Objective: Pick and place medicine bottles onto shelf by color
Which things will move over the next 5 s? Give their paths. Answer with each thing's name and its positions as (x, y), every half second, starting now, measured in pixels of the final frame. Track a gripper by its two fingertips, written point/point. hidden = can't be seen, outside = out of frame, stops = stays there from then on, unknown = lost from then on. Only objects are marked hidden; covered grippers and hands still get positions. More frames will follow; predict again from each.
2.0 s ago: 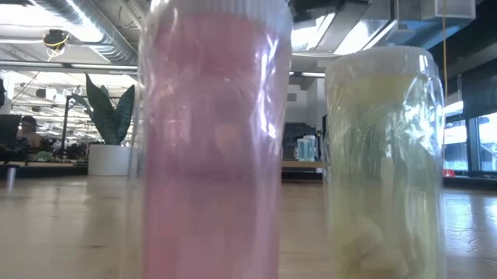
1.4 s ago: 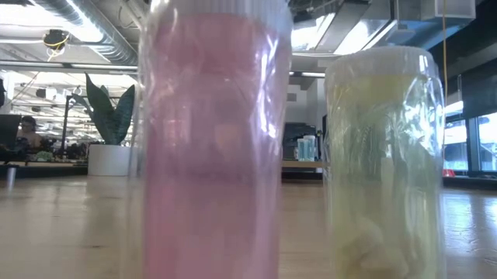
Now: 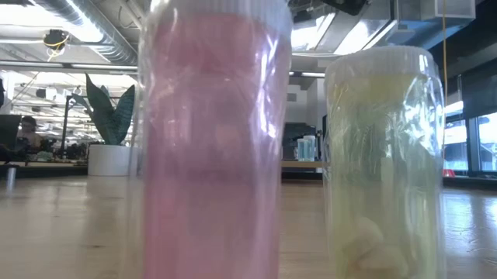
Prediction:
right gripper: outside outside outside outside outside outside outside outside (224, 55)/(306, 43) (231, 86)/(324, 75) (266, 129)/(396, 122)

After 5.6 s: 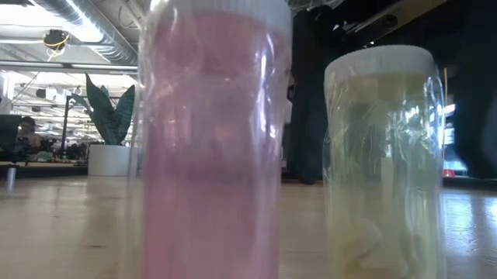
yellow medicine bottle: (385, 170) (369, 173) (328, 173) hidden hidden hidden hidden hidden hidden hidden hidden
right gripper: (308, 181)/(483, 178) (305, 172)/(428, 173) (276, 153)/(345, 150) (224, 135)/(256, 132) outside outside outside outside outside outside outside

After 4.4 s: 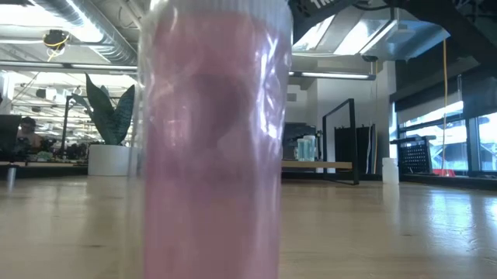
left gripper: outside outside outside outside outside outside outside (147, 94)/(190, 97) (146, 113)/(189, 115) (147, 122)/(187, 124) (148, 124)/(186, 126)

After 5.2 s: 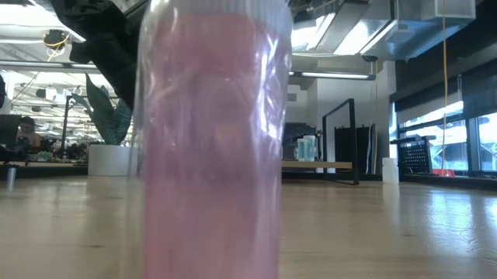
left gripper: (148, 124)/(186, 126) (148, 124)/(186, 126) (148, 124)/(186, 126) (150, 118)/(185, 120) (155, 93)/(186, 96) outside outside outside outside outside outside

